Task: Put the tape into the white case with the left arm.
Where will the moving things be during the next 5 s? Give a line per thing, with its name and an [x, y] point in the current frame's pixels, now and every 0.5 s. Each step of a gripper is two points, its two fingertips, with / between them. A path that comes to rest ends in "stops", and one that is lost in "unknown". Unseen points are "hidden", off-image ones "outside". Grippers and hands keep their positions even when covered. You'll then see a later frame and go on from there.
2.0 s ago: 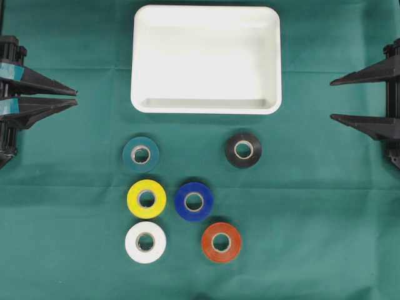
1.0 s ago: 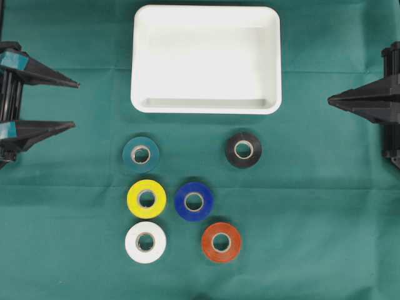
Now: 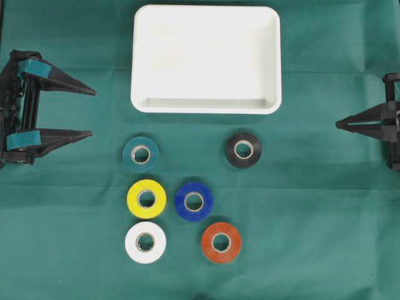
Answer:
robot's left gripper: [92, 87]/[87, 140] [94, 93]/[88, 144] [106, 103]/[101, 151] [114, 121]/[106, 168] [115, 136]/[105, 183] [144, 144]/[134, 190] [184, 158]/[175, 203] [196, 165]/[187, 207] [200, 169]/[192, 209] [203, 169]/[196, 208] [202, 178]/[199, 196]

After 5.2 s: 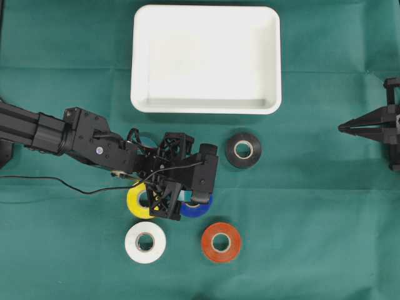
blue tape roll: [193, 198] [192, 205] [191, 207] [192, 154] [184, 125] [174, 103] [166, 85] [165, 81] stops
robot's left gripper: [201, 182]/[199, 192] [201, 194]/[198, 206] [199, 189]/[196, 201] [197, 137]/[197, 149] [181, 87]/[183, 98] [166, 69]/[169, 79] [166, 69]/[168, 79] [162, 56]/[172, 92] [162, 60]/[171, 98] [139, 68]/[145, 108] [125, 72]/[131, 113]

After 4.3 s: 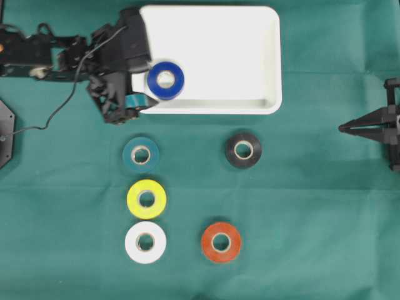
robot's left gripper: [152, 65]/[160, 104] [126, 71]/[132, 112] [127, 77]/[131, 119] [126, 110]/[123, 152] [123, 140]/[113, 183] [118, 155]/[105, 197] [122, 158]/[109, 199] [147, 168]/[134, 209] [153, 171]/[141, 211] [160, 171]/[148, 209] [166, 169]/[152, 205]

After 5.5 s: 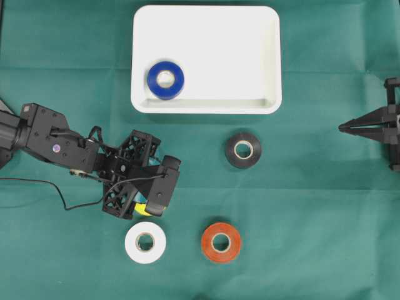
yellow tape roll: [148, 196] [153, 206] [153, 202] [161, 157] [167, 91] [166, 61] [165, 52] [164, 48] stops
robot's left gripper: [161, 182]/[157, 191] [166, 188]/[161, 199] [163, 194]/[158, 205] [172, 146]/[170, 157] [169, 69]/[171, 80] [163, 30]/[166, 39] [162, 24]/[168, 43] [156, 18]/[167, 50] [127, 36]/[135, 72] [105, 57]/[113, 93] [97, 103]/[95, 141]

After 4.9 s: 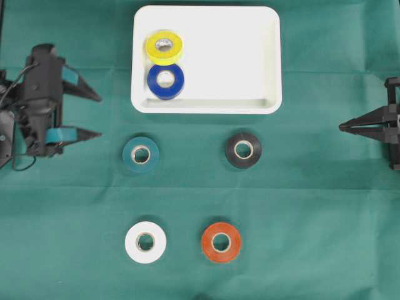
robot's left gripper: [100, 97]/[100, 135] [77, 120]/[70, 159] [77, 121]/[70, 160] [89, 123]/[82, 161] [125, 128]/[119, 167] [179, 137]/[174, 174] [219, 144]/[216, 181] [242, 150]/[239, 186] [245, 152]/[243, 185] [245, 150]/[244, 182] [245, 159]/[244, 168]

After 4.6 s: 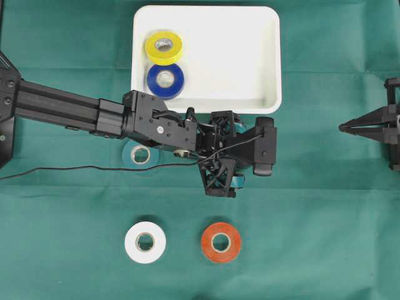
black tape roll: [243, 150] [241, 152] [239, 154] [232, 133] [216, 83] [207, 51] [206, 45] [208, 48] stops
robot's left gripper: [246, 150]/[244, 181] [245, 159]/[244, 169] [247, 166]/[246, 176] [236, 151]/[235, 161] [222, 90]/[223, 100] [214, 56]/[216, 66] [212, 49]/[215, 59] [205, 41]/[213, 71] [165, 40]/[173, 73] [125, 59]/[131, 93] [105, 71]/[110, 105]

